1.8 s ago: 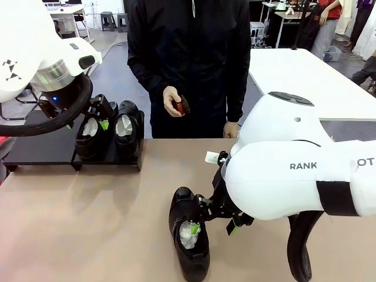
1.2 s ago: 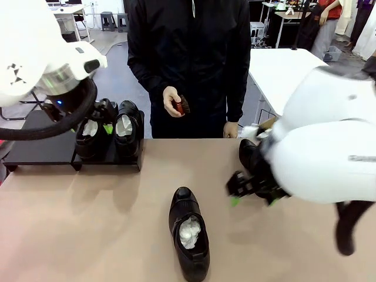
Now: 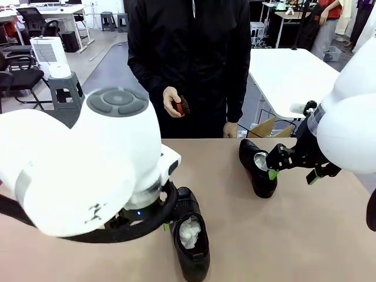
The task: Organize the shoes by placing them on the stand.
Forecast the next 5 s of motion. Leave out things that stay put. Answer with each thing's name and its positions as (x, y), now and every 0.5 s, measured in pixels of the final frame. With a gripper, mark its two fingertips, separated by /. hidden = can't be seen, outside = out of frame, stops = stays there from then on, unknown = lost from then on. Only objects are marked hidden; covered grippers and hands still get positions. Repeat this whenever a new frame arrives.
black leather shoe: (189, 234) (189, 234) (189, 234) (189, 233) (190, 233) (190, 232) (152, 204) (113, 175) (75, 147) (21, 116) (31, 114)
robot's left gripper: (164, 225)/(127, 228) (178, 233)/(141, 238) (192, 245)/(155, 250) (189, 254)/(160, 258) (183, 255)/(173, 257) (181, 253)/(179, 253) (128, 225)/(126, 224) (84, 199)/(82, 199) (43, 161)/(41, 161) outside (12, 124)/(10, 124)

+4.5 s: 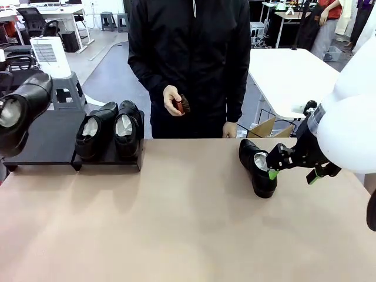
black leather shoe: (21, 116) (31, 114) (29, 111) (24, 108) (23, 112) (22, 119) (23, 122) (25, 122) (23, 121) (23, 118) (24, 122)
robot's left gripper: outside (12, 124)/(10, 124) (39, 125)/(37, 125) (17, 128)/(16, 128) (5, 124)/(4, 124) (8, 137)/(7, 137) (9, 139)/(8, 139) stops

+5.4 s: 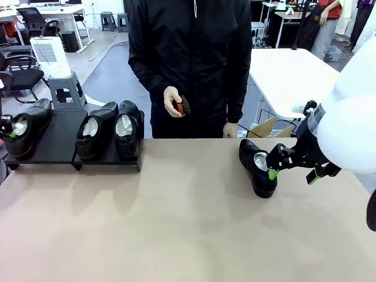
robot's left gripper: (14, 137)/(4, 138) (13, 131)/outside (15, 129)/outside (20, 125)/outside (25, 143)/outside (6, 161)/outside stops
robot's right gripper: (307, 182)/(272, 176) (307, 182)/(272, 176) (307, 182)/(272, 176) (307, 182)/(272, 176) (307, 182)/(271, 176) (292, 180)/(260, 177) (280, 161)/(251, 159) (266, 164)/(238, 162) (260, 169)/(234, 168) (254, 173)/(240, 172) (249, 173)/(248, 173)

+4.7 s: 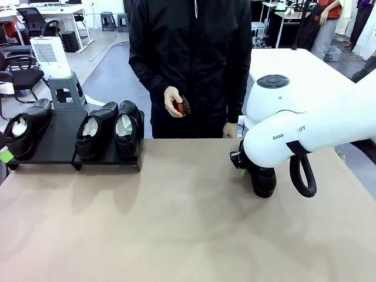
black leather shoe: (258, 168) (258, 169) (249, 174) (225, 187) (202, 199) (187, 206) stops
robot's left gripper: (7, 160)/outside (7, 160)/outside (7, 160)/outside (7, 161)/outside (7, 161)/outside (7, 161)/outside (7, 161)/outside (7, 161)/outside (7, 161)/outside (7, 161)/outside (23, 172)/outside
robot's right gripper: (252, 174)/(243, 173) (250, 173)/(248, 173) (242, 170)/(241, 170) (229, 180)/(228, 180) (204, 200)/(202, 200) (173, 214)/(171, 214) (177, 204)/(160, 204) (190, 201)/(157, 200) (192, 202)/(158, 202) (192, 201)/(158, 201) (274, 162)/(235, 160)

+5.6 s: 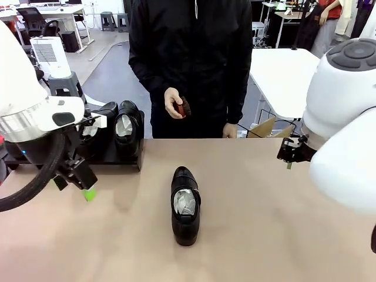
black leather shoe: (186, 206) (186, 206) (186, 206) (186, 206) (186, 206) (186, 206) (186, 206) (185, 206) (183, 203) (153, 170) (109, 121)
robot's left gripper: (91, 198)/(66, 187) (125, 196)/(96, 187) (161, 186)/(130, 189) (174, 193)/(143, 194) (177, 202)/(145, 203) (180, 214)/(148, 214) (180, 218)/(161, 217) (177, 218)/(174, 218) (173, 219)/(172, 219) (136, 172)/(134, 172) (101, 145)/(100, 145)
robot's right gripper: (330, 177)/(290, 165) (323, 173)/(283, 163) stops

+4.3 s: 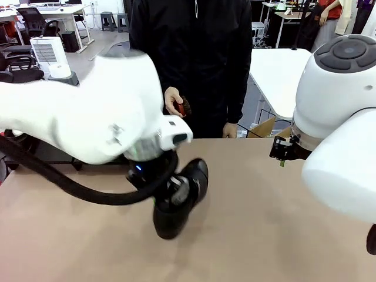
black leather shoe: (180, 199) (113, 127) (102, 113) (87, 106) (70, 105) (55, 106) (56, 111) (56, 117) (59, 121) (59, 129) (59, 129)
robot's left gripper: (161, 202)/(159, 202) (94, 138)/(93, 137) (98, 139)/(96, 139) (31, 96)/(30, 95) (32, 112)/(31, 112) (37, 118)/(36, 118) (47, 131)/(46, 131) (40, 131)/(39, 131) (45, 136)/(44, 136) (48, 136)/(42, 137) (51, 129)/(31, 130)

